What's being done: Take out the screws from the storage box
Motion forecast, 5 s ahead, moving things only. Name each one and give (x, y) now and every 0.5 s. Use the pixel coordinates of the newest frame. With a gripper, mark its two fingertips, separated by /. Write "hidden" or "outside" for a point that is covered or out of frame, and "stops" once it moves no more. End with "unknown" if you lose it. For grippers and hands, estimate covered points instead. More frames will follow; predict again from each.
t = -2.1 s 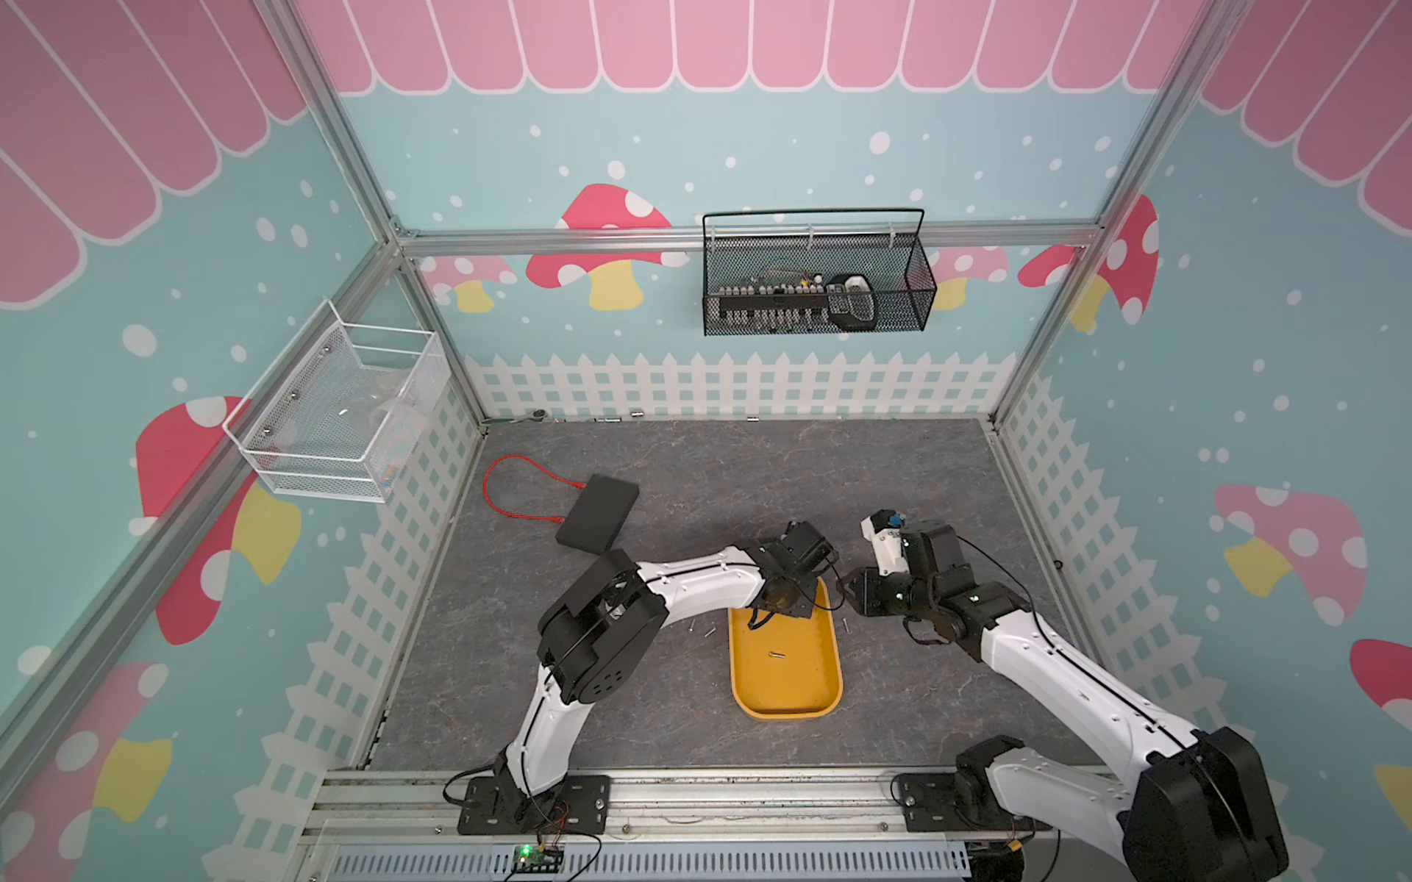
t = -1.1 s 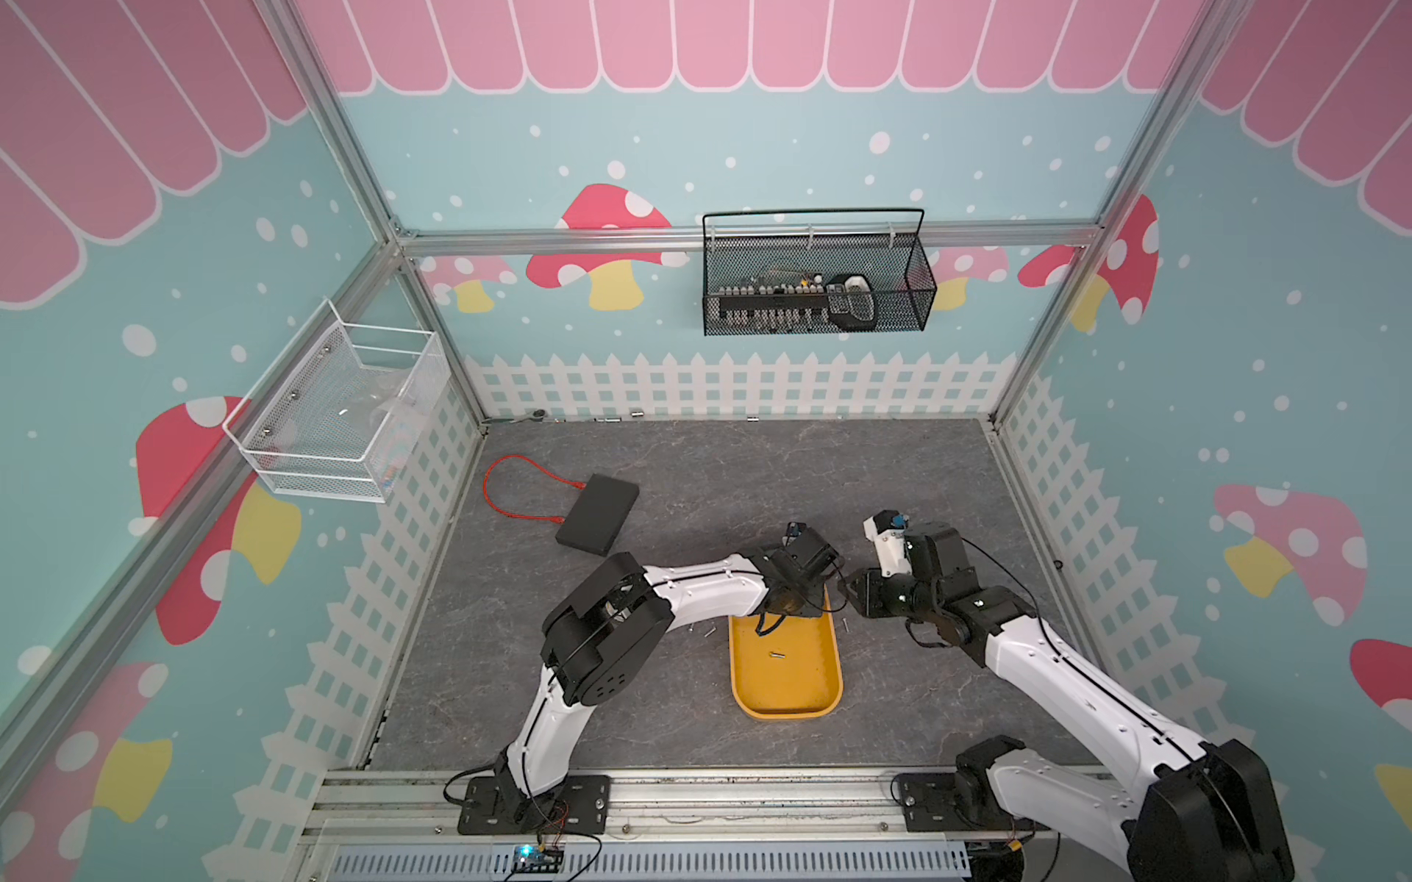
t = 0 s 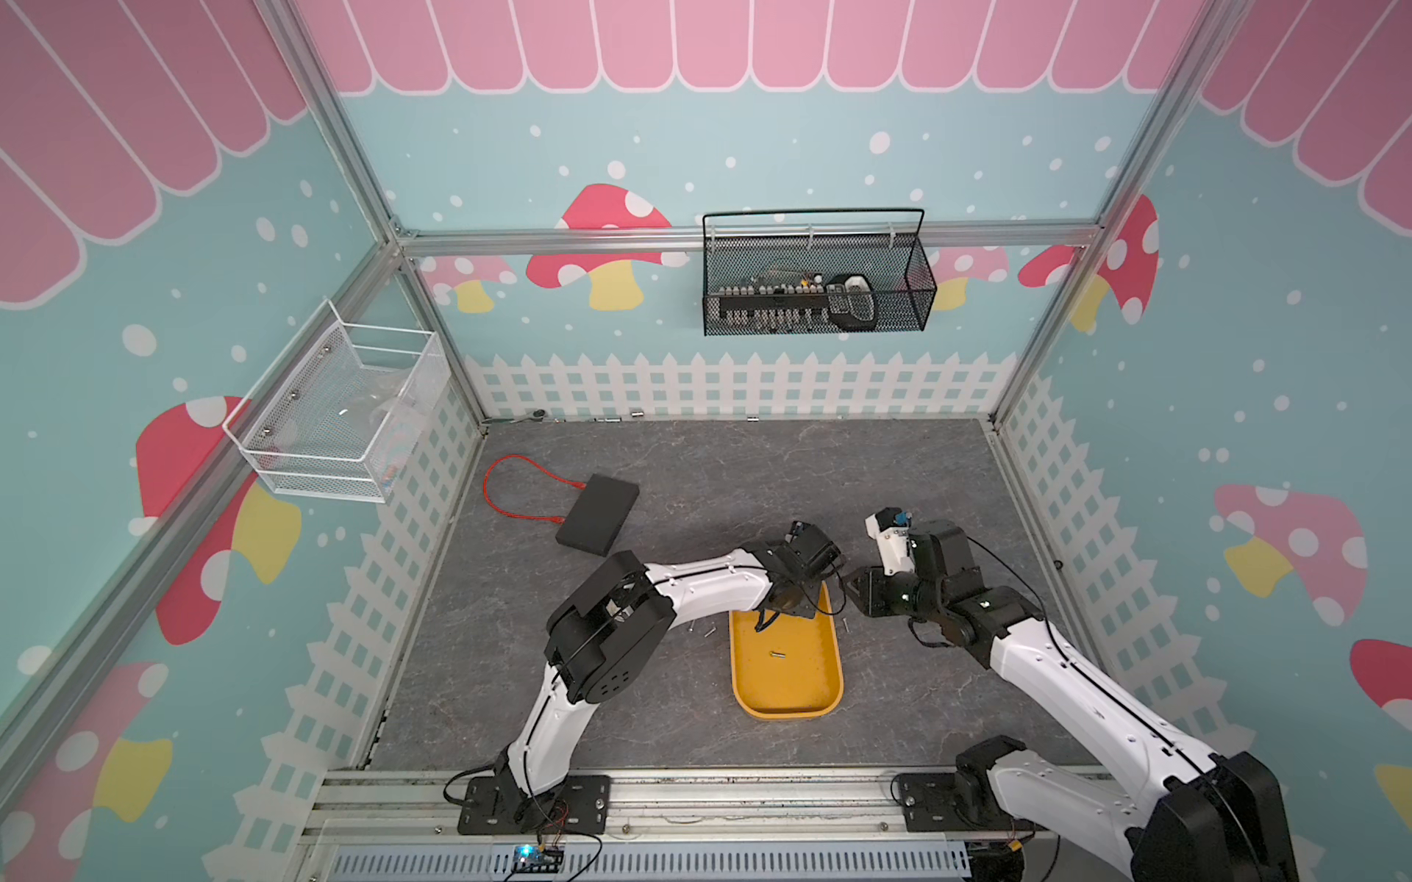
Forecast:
robot's left gripper: (794, 597)/(795, 597) (766, 542)/(768, 542) (691, 577)/(693, 577) (690, 597)/(691, 597) (690, 600)/(693, 599) (687, 599)/(699, 599) (686, 594)/(699, 593) (683, 585)/(697, 584) (671, 556)/(687, 553) (671, 544)/(699, 542) (670, 548)/(698, 546)
robot's right gripper: (840, 582)/(853, 582) (819, 578)/(830, 573) (777, 618)/(788, 602) (772, 649)/(778, 632) (768, 657)/(774, 638) (772, 664)/(778, 646) (773, 662)/(776, 653) (764, 650)/(765, 648) (766, 604)/(767, 602) (843, 573)/(845, 572) (843, 605)/(844, 605)

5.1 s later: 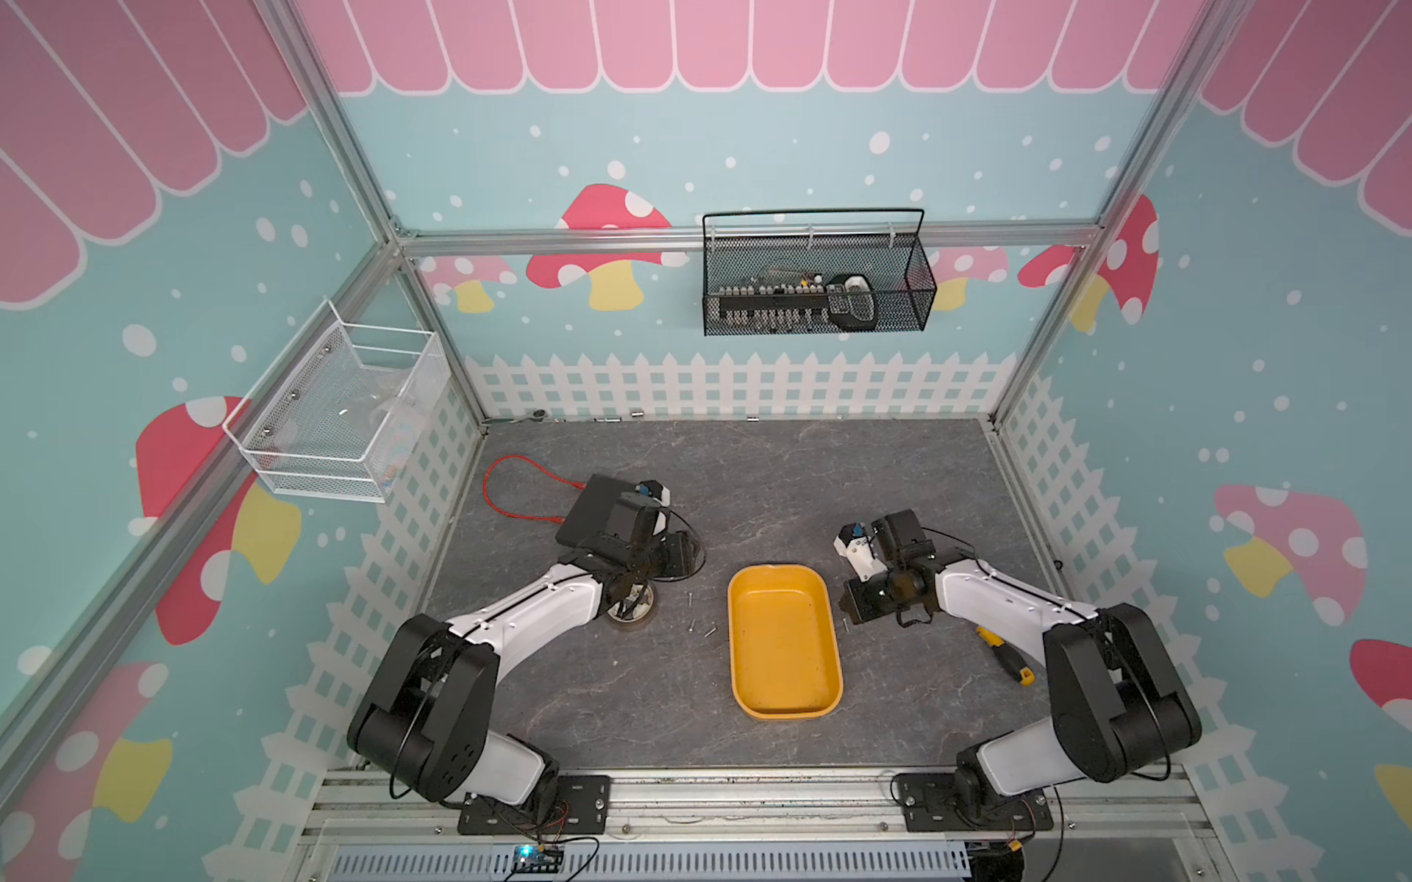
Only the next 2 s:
robot's left gripper: (670, 549)/(698, 547) (670, 555)/(698, 553) (625, 517)/(656, 516) (579, 528)/(610, 528) (567, 515)/(616, 517)
robot's right gripper: (843, 605)/(844, 605) (839, 613)/(851, 610) (843, 564)/(892, 552) (897, 531)/(956, 518) (904, 545)/(963, 540)

